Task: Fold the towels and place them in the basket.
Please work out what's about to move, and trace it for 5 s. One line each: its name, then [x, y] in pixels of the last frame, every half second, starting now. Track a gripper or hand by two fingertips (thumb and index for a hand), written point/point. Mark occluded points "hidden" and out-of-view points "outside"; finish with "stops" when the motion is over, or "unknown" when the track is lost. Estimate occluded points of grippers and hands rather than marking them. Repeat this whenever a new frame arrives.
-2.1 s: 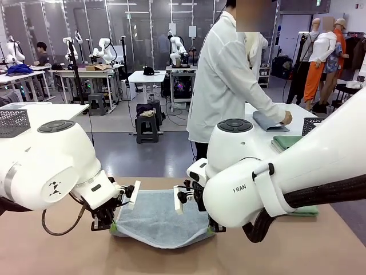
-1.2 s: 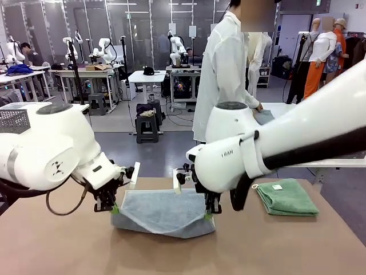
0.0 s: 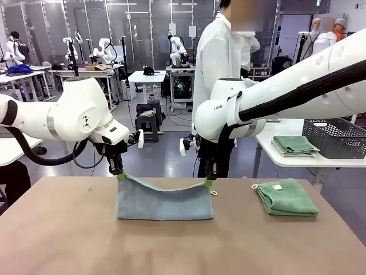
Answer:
folded blue-gray towel: hidden hidden hidden hidden hidden [262, 125] [277, 129] [296, 133] [301, 137] [297, 140] [297, 140]
hand on the left: outside outside outside outside outside [265, 124]/[261, 128] [282, 128]/[278, 133] [303, 133]/[300, 140] outside outside outside
robot's left gripper: [122, 178]/[122, 177] [125, 176]/[125, 176] [131, 177]/[131, 176] [130, 181]/[130, 179] [130, 178]/[131, 172] [120, 167]/[122, 159] [106, 163]/[111, 155] [91, 161]/[97, 155] [85, 167]/[94, 157] [82, 164]/[92, 154] [82, 165]/[92, 154]
robot's right gripper: [208, 184]/[209, 185] [210, 187]/[210, 188] [208, 185]/[208, 186] [208, 185]/[208, 186] [209, 178]/[209, 187] [205, 164]/[203, 174] [208, 172]/[201, 179] [208, 172]/[201, 179] [215, 181]/[196, 185] [215, 188]/[191, 188] [218, 190]/[194, 186]

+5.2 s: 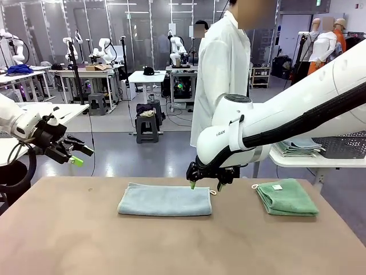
light blue towel: [165, 201] [165, 201] [165, 201] [165, 201] [165, 201] [165, 201] [166, 201] [168, 201] [180, 201] [198, 201] [189, 200]
dark gray plastic basket: [336, 138] [336, 138] [333, 129] hidden hidden hidden hidden hidden hidden [288, 117] hidden
hand on the left: outside [306, 149]/[304, 158] [303, 149]/[299, 157] [301, 135]/[299, 140] [302, 110]/[303, 114] [303, 85]/[307, 88] outside outside outside [292, 107]/[293, 113] outside
robot's right gripper: [218, 189]/[194, 186] [225, 196]/[201, 194] [217, 202]/[194, 199] [217, 203]/[194, 199] [214, 202]/[198, 199] [213, 204]/[199, 201] [209, 203]/[204, 202] [207, 202]/[206, 202] [216, 199]/[215, 199] [237, 193]/[236, 193] [214, 178]/[213, 178]

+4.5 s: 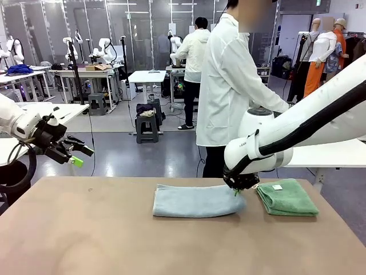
light blue towel: [198, 201] [189, 200] [184, 200] [181, 201] [177, 201] stops
hand on the left: [292, 107]/[293, 113] outside outside outside outside outside outside [192, 160]/[188, 166] [177, 159]/[174, 164] [192, 154]/[189, 159] [190, 148]/[187, 153]
robot's right gripper: [237, 193]/[236, 193] [214, 178]/[213, 178] [175, 186]/[174, 186] [168, 189]/[164, 188] [166, 185]/[155, 183] [188, 185]/[176, 183] [205, 192]/[194, 189] [205, 202]/[194, 199] [201, 202]/[191, 199] stops

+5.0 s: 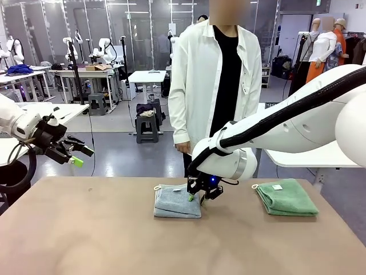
light blue towel: [177, 201] [177, 201] [178, 201] [177, 202] [218, 192] [252, 181] [264, 177] [269, 175] [271, 175] [278, 178] [286, 181]
hand on the left: [190, 148]/[187, 153] [186, 146]/[184, 151] [181, 147]/[178, 152] [176, 150]/[173, 154] [177, 151]/[174, 156] [179, 152]/[176, 157] stops
robot's right gripper: [201, 202]/[191, 199] [197, 201]/[195, 200] [196, 199]/[195, 199] [196, 200]/[195, 199] [223, 181]/[222, 181] [257, 160]/[256, 160] [268, 157]/[267, 157] [269, 156]/[268, 156] [275, 155]/[274, 155] [295, 160]/[294, 160] [299, 173]/[295, 171]

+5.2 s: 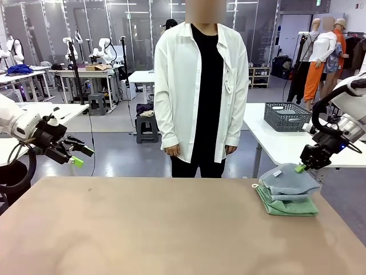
light blue towel: [289, 182] [293, 186] [297, 194] [297, 194] [297, 194] [297, 194] [297, 194] [303, 194] [306, 134] [288, 93] [288, 111]
folded green towel: [287, 198] [287, 199] [288, 199] [288, 199] [288, 199] [288, 199] [288, 199] [297, 202] [303, 142] [292, 96] [288, 115]
hand on the left: [180, 151]/[177, 156] [180, 151]/[177, 156] [181, 151]/[178, 155] [189, 150]/[186, 155] [201, 151]/[197, 157] [227, 159]/[221, 169] [253, 167]/[245, 181] [288, 188]/[276, 205] [304, 133]/[299, 142] [299, 97]/[296, 103] [285, 115]/[282, 121]
hand on the right: [225, 151]/[227, 155] [226, 151]/[228, 155] [227, 151]/[229, 155] [233, 152]/[234, 156] [237, 152]/[239, 156] outside outside outside outside outside outside
robot's right gripper: [302, 174]/[296, 169] [309, 160]/[298, 153] [327, 125]/[308, 122] [363, 104]/[335, 103] outside/[344, 109] stops

